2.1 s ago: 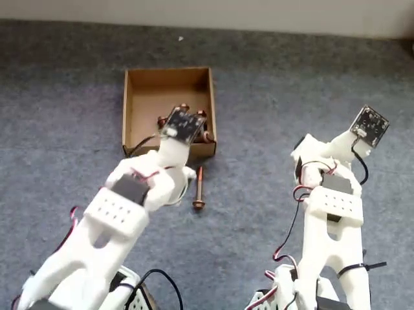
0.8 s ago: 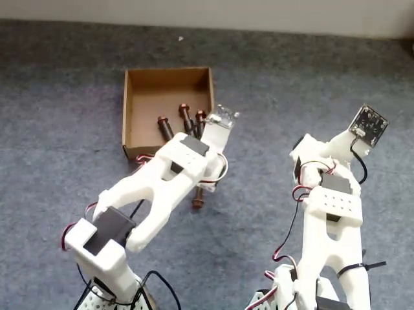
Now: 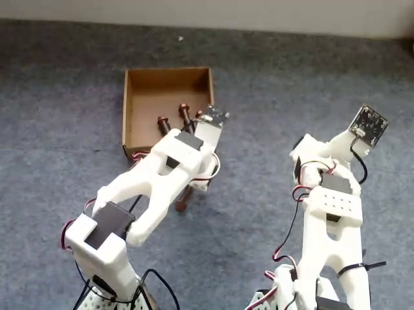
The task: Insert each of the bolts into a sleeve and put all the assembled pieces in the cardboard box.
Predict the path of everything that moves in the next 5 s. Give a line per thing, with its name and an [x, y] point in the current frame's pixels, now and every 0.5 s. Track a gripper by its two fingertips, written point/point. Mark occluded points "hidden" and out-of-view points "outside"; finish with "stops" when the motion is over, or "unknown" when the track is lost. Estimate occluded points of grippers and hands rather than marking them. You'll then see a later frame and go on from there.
copper bolt: [190, 192] [167, 177] [157, 188] [145, 184] [132, 181] [123, 178] [127, 178] stops
left gripper: [190, 181]/[199, 185] [165, 167]/[175, 170] [153, 176]/[164, 178] [138, 177]/[146, 174] [123, 178]/[129, 171] [110, 179]/[116, 167] [110, 179]/[126, 157] [95, 175]/[115, 162] [87, 170]/[104, 173] [92, 166]/[106, 177] [103, 165]/[112, 183]

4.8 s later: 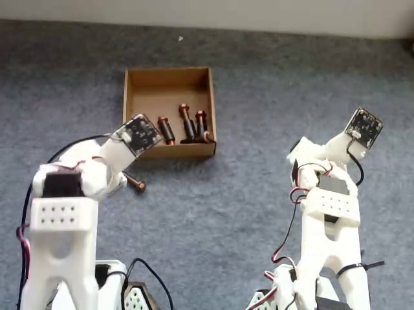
copper bolt: [128, 178] [128, 178] hidden hidden hidden hidden hidden hidden hidden [144, 139] [149, 138]
black sleeve: hidden hidden hidden hidden hidden hidden hidden hidden [295, 145] [276, 148] [253, 153]
left gripper: [96, 163]/[109, 180] [113, 168]/[116, 188] [123, 172]/[126, 192] [133, 175]/[135, 195] [136, 177]/[136, 192] [137, 175]/[137, 187] [139, 172]/[139, 182] [142, 163]/[145, 171] [145, 151]/[152, 158] [140, 141]/[151, 145] [142, 137]/[157, 139]
right gripper: [299, 141]/[309, 148] [299, 141]/[309, 148] [301, 138]/[310, 143] [301, 136]/[311, 140] [299, 139]/[309, 143] [299, 139]/[309, 143] [299, 139]/[309, 143] [295, 140]/[305, 145] [288, 142]/[300, 147] [267, 145]/[281, 149] [244, 150]/[258, 150]

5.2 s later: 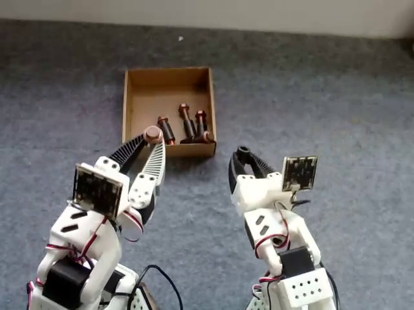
copper bolt: [153, 138] [169, 138] [174, 137] [179, 137] [185, 138] [196, 143] [206, 149] [216, 152] [222, 152] [225, 154] [225, 156]
black sleeve: [243, 156] [204, 171] [204, 168] [203, 166] [204, 163] [208, 160] [211, 157] [216, 155] [223, 155] [225, 156] [225, 159]
left gripper: [146, 136]/[162, 138] [160, 135]/[179, 138] [166, 134]/[184, 138] [171, 134]/[189, 137] [177, 134]/[194, 138] [183, 139]/[199, 144] [190, 145]/[203, 150] [193, 149]/[203, 154] [189, 150]/[194, 153] [161, 162]/[165, 164] [135, 174]/[139, 176]
right gripper: [234, 153]/[249, 152] [196, 172]/[211, 165] [196, 170]/[211, 161] [196, 169]/[211, 158] [196, 167]/[212, 155] [200, 165]/[215, 151] [204, 162]/[219, 148] [208, 159]/[224, 146] [214, 153]/[232, 145] [216, 153]/[234, 147] [216, 156]/[234, 149]

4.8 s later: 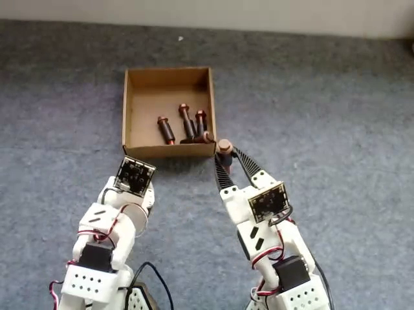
copper bolt: [225, 155] [226, 158] [213, 128] hidden hidden [190, 129] stops
black sleeve: [225, 158] [226, 161] [214, 130] hidden hidden [190, 130] stops
assembled bolt and sleeve: [166, 130] [166, 130] [166, 130] [162, 130] [157, 130] [154, 131] stops
assembled bolt and sleeve: [188, 122] [188, 122] [188, 122] [181, 123] [174, 125] [166, 126] [162, 127] stops
left gripper: [138, 172]/[142, 174] [131, 176]/[135, 178] [131, 176]/[135, 178] [131, 177]/[135, 178] [131, 177]/[135, 178] [131, 177]/[135, 178] [131, 177]/[135, 178] [128, 193]/[132, 195] [127, 204]/[131, 205] stops
right gripper: [215, 155]/[234, 148] [217, 158]/[233, 151] [204, 126]/[219, 121] [195, 118]/[212, 114] [187, 110]/[204, 106] [189, 111]/[200, 107] [213, 130]/[218, 128] [240, 149]/[245, 148] [252, 177]/[256, 175] [255, 208]/[259, 207] [256, 220]/[259, 218]

